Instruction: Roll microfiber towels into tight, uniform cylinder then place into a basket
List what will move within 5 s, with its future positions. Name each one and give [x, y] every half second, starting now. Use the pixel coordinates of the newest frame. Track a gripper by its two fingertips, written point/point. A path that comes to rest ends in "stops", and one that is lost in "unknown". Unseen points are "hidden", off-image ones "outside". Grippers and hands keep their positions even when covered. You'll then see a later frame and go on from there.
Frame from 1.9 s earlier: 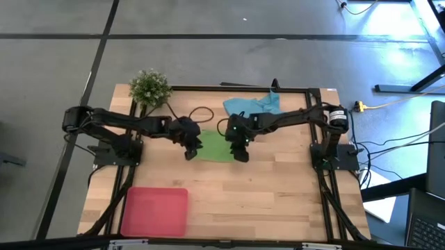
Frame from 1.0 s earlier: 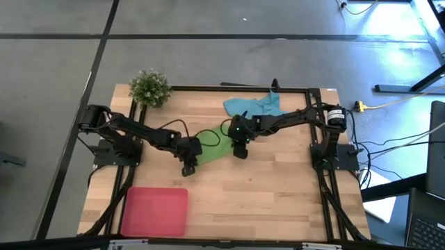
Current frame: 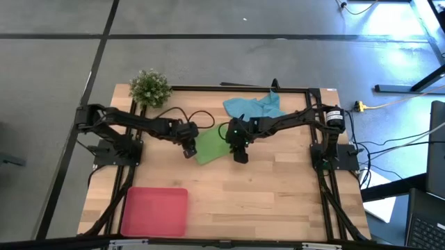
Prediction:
robot's left gripper: [192, 140]/[194, 143] [197, 153]/[199, 156] [202, 145]/[203, 149] [198, 147]/[199, 150] [201, 155]/[202, 159] [199, 150]/[200, 153] [195, 144]/[196, 148] stops
robot's right gripper: [230, 152]/[230, 148] [231, 140]/[231, 135] [226, 139]/[227, 134] [228, 151]/[228, 146] [226, 147]/[226, 142] [231, 146]/[230, 141] [231, 156]/[229, 151] [230, 158]/[228, 154] [228, 161]/[224, 155] [232, 164]/[227, 157] [231, 165]/[227, 158]

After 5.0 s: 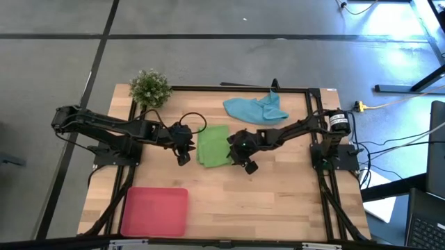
robot's left gripper: [195, 145]/[196, 149] [195, 144]/[196, 148] [195, 144]/[196, 148] [195, 145]/[196, 149] [195, 145]/[196, 149] [196, 148]/[197, 152] [201, 145]/[202, 151] [203, 159]/[203, 165] [203, 162]/[203, 168] [205, 151]/[205, 157] [204, 149]/[205, 155]
robot's right gripper: [231, 165]/[227, 158] [230, 160]/[226, 154] [227, 158]/[227, 157] [223, 151]/[223, 151] [224, 143]/[224, 143] [224, 140]/[224, 140] [224, 140]/[224, 140] [224, 140]/[224, 139] [224, 139]/[224, 139] [226, 142]/[226, 142] [230, 146]/[230, 146]

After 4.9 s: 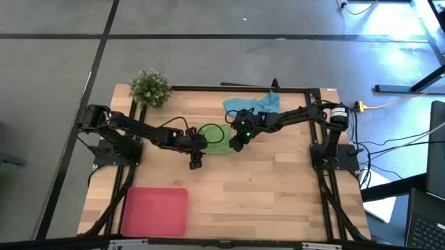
robot's right gripper: [230, 146]/[230, 146] [230, 145]/[231, 144] [227, 135]/[230, 133] [227, 143]/[228, 139] [227, 147]/[228, 142] [227, 145]/[228, 141] [225, 142]/[227, 138] [224, 138]/[226, 132] [230, 149]/[227, 142] [228, 148]/[226, 141] [228, 145]/[227, 143]

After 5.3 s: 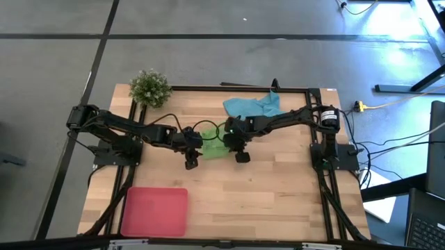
green microfiber towel: [218, 142] [220, 141] [222, 137] [222, 136] [222, 135] [223, 134] [223, 133] [223, 133] [223, 136] [222, 144] [222, 148]
robot's left gripper: [202, 149]/[203, 155] [202, 149]/[203, 155] [203, 150]/[203, 156] [207, 143]/[208, 149] [208, 140]/[209, 145] [213, 136]/[213, 137] [209, 140]/[209, 140] [214, 132]/[214, 132] [206, 146]/[206, 146] [206, 156]/[206, 156] [207, 153]/[207, 153]
robot's right gripper: [229, 151]/[229, 150] [229, 148]/[230, 148] [229, 144]/[229, 144] [229, 143]/[229, 142] [228, 142]/[228, 142] [228, 142]/[228, 142] [228, 141]/[228, 141] [228, 142]/[228, 142] [229, 147]/[229, 147] [231, 153]/[232, 153] [232, 153]/[232, 153]

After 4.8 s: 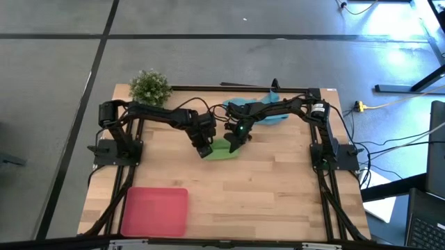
robot's left gripper: [207, 154]/[207, 154] [208, 153]/[208, 153] [208, 154]/[208, 154] [208, 154]/[208, 154] [208, 154]/[208, 154] [208, 154]/[208, 154] [208, 154]/[208, 154] [208, 152]/[209, 155] [208, 135]/[209, 139] [206, 142]/[207, 146] [200, 148]/[200, 152]
robot's right gripper: [232, 153]/[232, 153] [232, 152]/[233, 152] [230, 153]/[232, 153] [230, 142]/[233, 142] [233, 146]/[234, 142] [229, 150]/[230, 146] stops

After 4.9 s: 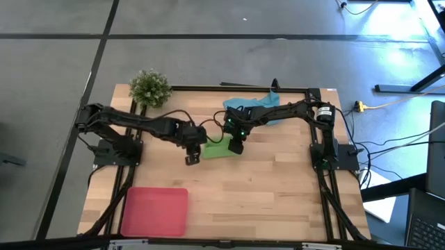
robot's right gripper: [230, 149]/[231, 145] [228, 144]/[230, 140] [227, 139]/[229, 134] [239, 144]/[239, 138] [238, 163]/[236, 158] [237, 165]/[234, 160] [237, 164]/[235, 159] [235, 161]/[235, 161] [233, 155]/[233, 155] [235, 154]/[235, 154] [234, 148]/[234, 148]

